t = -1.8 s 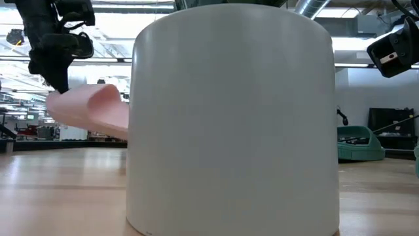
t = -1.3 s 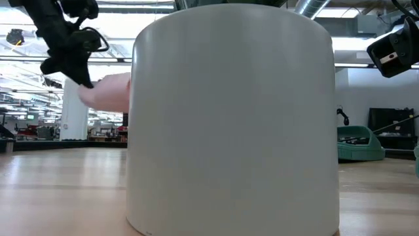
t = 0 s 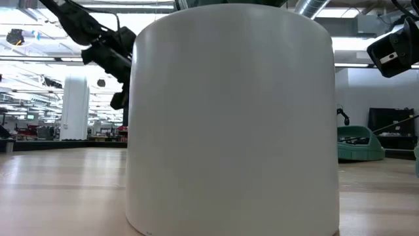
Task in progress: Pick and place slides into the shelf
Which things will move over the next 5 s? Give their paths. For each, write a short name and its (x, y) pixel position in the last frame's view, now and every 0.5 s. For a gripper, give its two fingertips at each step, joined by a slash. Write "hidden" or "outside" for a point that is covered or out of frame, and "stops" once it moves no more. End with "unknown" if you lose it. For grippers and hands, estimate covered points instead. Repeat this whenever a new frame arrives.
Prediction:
robot's left gripper: (159, 94)/(159, 94) (172, 98)/(172, 98) (171, 113)/(171, 113) (169, 118)/(169, 118) (176, 104)/(176, 104) (172, 115)/(172, 115) (176, 119)/(176, 119) (176, 119)/(176, 119) (175, 120)/(175, 120) (177, 119)/(178, 118) (177, 119)/(179, 118)

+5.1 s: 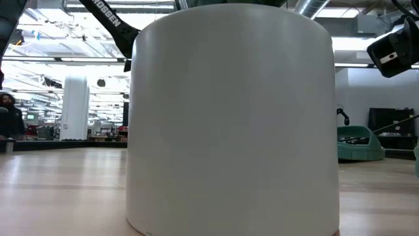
robot's left gripper: (176, 120)/(178, 118) (173, 123)/(180, 117) (173, 117)/(182, 110) (180, 76)/(187, 73) (177, 36)/(178, 34) (159, 15)/(159, 14) (148, 60)/(148, 60) (151, 87)/(151, 87) (187, 74)/(187, 74) (207, 85)/(207, 85) (206, 103)/(206, 103)

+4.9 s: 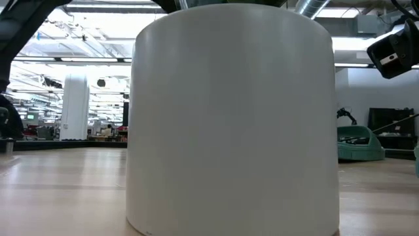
robot's left gripper: (206, 97)/(206, 97) (211, 104)/(211, 104) (209, 105)/(209, 105) (205, 118)/(205, 118) (211, 118)/(211, 118) stops

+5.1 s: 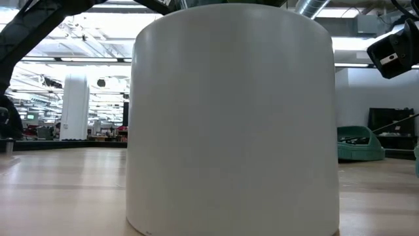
robot's left gripper: (214, 117)/(214, 117) (218, 112)/(218, 112) (218, 112)/(218, 112) (217, 113)/(217, 113) (219, 112)/(219, 112) (220, 112)/(220, 112) (235, 53)/(235, 53) outside (182, 7)/(182, 7) (159, 11)/(159, 11) (139, 24)/(139, 24)

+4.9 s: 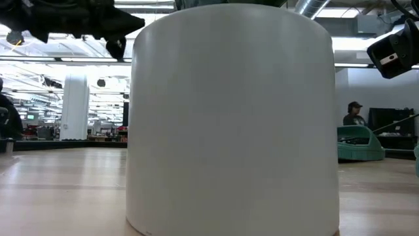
robot's left gripper: (143, 22)/(143, 22) (129, 30)/(129, 30) (119, 35)/(119, 35) (114, 43)/(114, 43) (112, 49)/(112, 49) (113, 61)/(113, 61) stops
robot's right gripper: outside/(414, 22) outside/(414, 22) outside/(414, 22) outside/(414, 22) outside/(409, 23) outside/(407, 22) outside outside outside (352, 17)/(360, 28) (353, 21)/(362, 30)

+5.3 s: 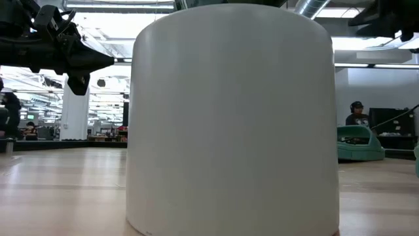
robot's right gripper: (350, 25)/(357, 33) (343, 17)/(350, 21) (332, 25)/(345, 22) (320, 45)/(333, 37) (305, 11)/(314, 7) (296, 20)/(303, 16) (274, 7)/(275, 9) (314, 82)/(315, 83) (331, 102)/(332, 102) (358, 123)/(360, 123) (359, 131)/(359, 131)

